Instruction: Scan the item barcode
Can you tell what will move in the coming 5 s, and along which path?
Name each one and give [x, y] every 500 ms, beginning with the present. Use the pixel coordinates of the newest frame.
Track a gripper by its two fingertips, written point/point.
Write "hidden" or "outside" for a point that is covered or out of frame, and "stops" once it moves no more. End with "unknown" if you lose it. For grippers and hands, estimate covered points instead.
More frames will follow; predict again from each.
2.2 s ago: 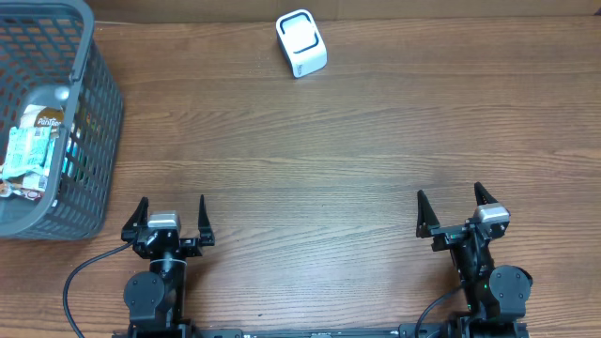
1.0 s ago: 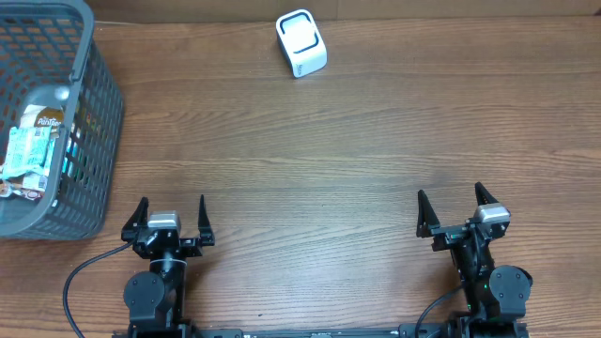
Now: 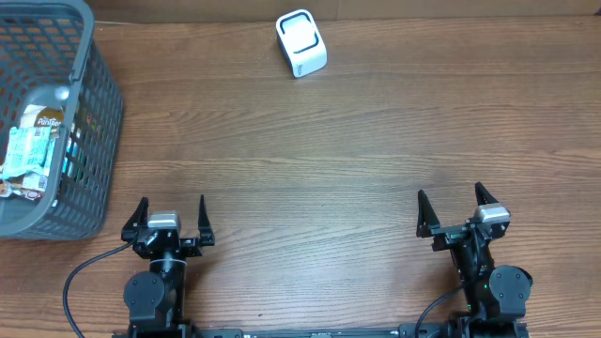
robot's left gripper: [149, 199]/[200, 197] [149, 199]/[200, 197] [149, 199]/[200, 197] [87, 195]/[167, 197] [75, 230]/[162, 238] [117, 171]/[183, 173] [149, 139]/[205, 139] [111, 122]/[173, 115] [14, 117]/[80, 91] outside/[30, 98] outside/[46, 130]

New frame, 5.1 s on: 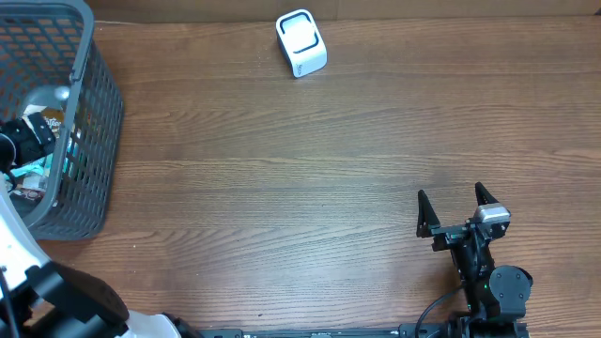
green-lidded cup with teal packet on top: [66, 158] [66, 158] [66, 158] hidden hidden hidden [157, 77] [218, 111] [247, 138] [269, 156] [296, 166]
robot's left gripper: [2, 158]/[54, 135] [26, 154]/[76, 143] [56, 163]/[99, 156] [71, 163]/[94, 159] outside/[15, 104] outside/[22, 26] [139, 66]/[172, 60] [210, 95]/[243, 97] [238, 122]/[268, 126] [258, 134]/[287, 140] [287, 146]/[314, 152]

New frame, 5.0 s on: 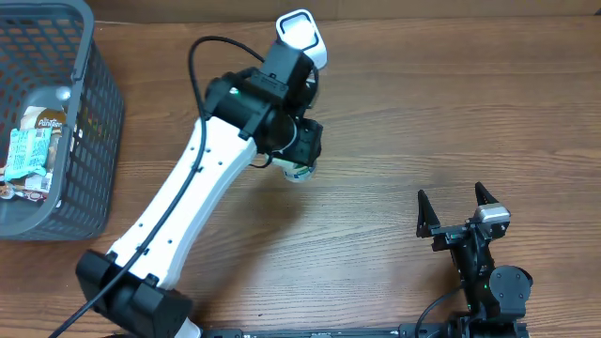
green-lidded cup with teal packet on top: [296, 166] [313, 173] [316, 171] [317, 170] [315, 168] [313, 166] [318, 167] [342, 173] [351, 170] [353, 169] [356, 171]
robot's left gripper: [287, 146]/[314, 152] [304, 151]/[331, 159] [308, 149]/[335, 156] [308, 148]/[335, 156] [305, 147]/[332, 154] [304, 146]/[331, 154] [306, 144]/[334, 150] [333, 149]/[361, 155] [343, 149]/[369, 155] [342, 148]/[368, 154] [350, 152]/[376, 160]

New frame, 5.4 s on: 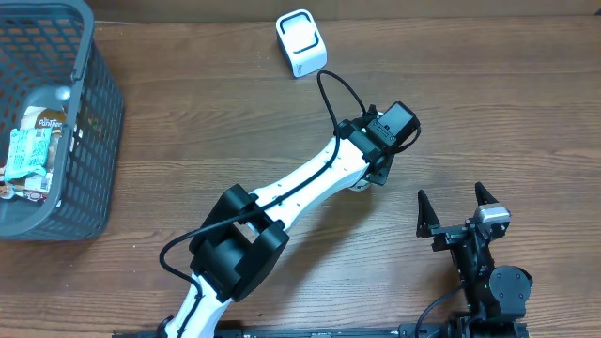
robot's left gripper: [349, 159]/[374, 167] [343, 158]/[385, 172] [323, 118]/[363, 132] [257, 83]/[257, 84] [136, 65]/[138, 64] [43, 80]/[44, 79] [9, 86]/[11, 85] outside/[0, 91] [2, 107]/[36, 87] [41, 106]/[71, 93] [54, 108]/[80, 97]

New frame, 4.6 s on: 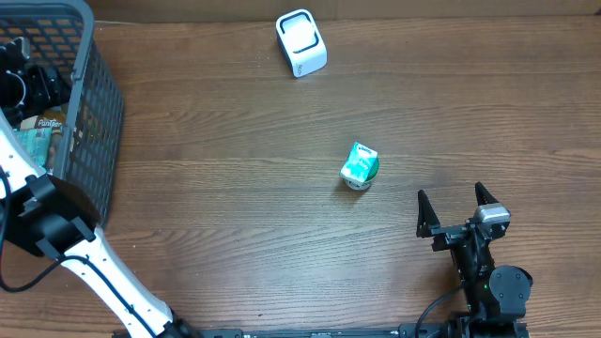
yellow bottle with silver cap: [77, 111] [77, 111] [76, 109] [47, 81] [28, 43] [120, 34] [237, 83] [309, 128] [318, 150] [317, 161] [317, 162]
robot's left gripper: [47, 108]/[76, 95] [57, 106]/[80, 97] [68, 107]/[83, 101] [43, 91]/[58, 85] outside [86, 31]/[105, 24] [232, 73]/[249, 74] [310, 117]/[325, 120] [311, 135]/[326, 138] [308, 144]/[330, 147] [298, 141]/[343, 148]

